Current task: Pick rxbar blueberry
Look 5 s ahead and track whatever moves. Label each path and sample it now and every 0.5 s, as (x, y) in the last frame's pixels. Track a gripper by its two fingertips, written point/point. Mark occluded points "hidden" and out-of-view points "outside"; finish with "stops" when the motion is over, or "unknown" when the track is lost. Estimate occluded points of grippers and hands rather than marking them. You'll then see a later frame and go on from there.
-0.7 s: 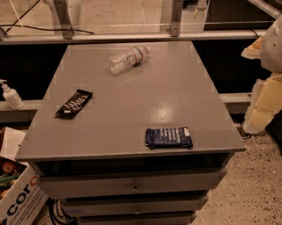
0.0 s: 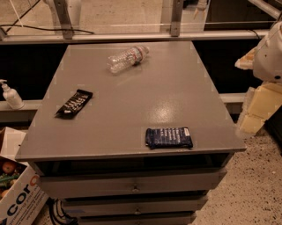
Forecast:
dark blue rxbar blueberry bar: (169, 138) (169, 138) (169, 138) (169, 138) (169, 138) (169, 138) (169, 134) (170, 131) (173, 129) (175, 128) (175, 128)
robot gripper: (236, 65)/(240, 134) (218, 81)/(222, 149) (196, 93)/(200, 161) (178, 99)/(182, 165) (174, 98)/(175, 159) (176, 102)/(175, 155) (175, 111)/(173, 144) (174, 118)/(173, 136) (175, 122)/(175, 132) (174, 119)/(175, 123) (167, 101)/(168, 105)

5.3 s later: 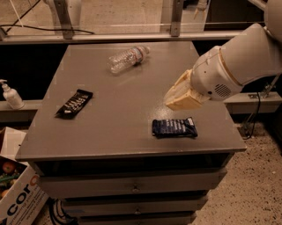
dark blue rxbar blueberry bar: (175, 128) (175, 128) (175, 128) (175, 128) (175, 128) (175, 128) (174, 129) (174, 128) (175, 125) (178, 115) (178, 108)
robot gripper: (165, 100)/(166, 105) (166, 104)/(167, 114) (169, 102)/(167, 127) (173, 93)/(173, 147) (176, 94)/(176, 153) (174, 100)/(173, 149) (173, 109)/(171, 143) (173, 115)/(170, 136) (175, 112)/(171, 131) (176, 103)/(173, 121) (176, 95)/(174, 115)

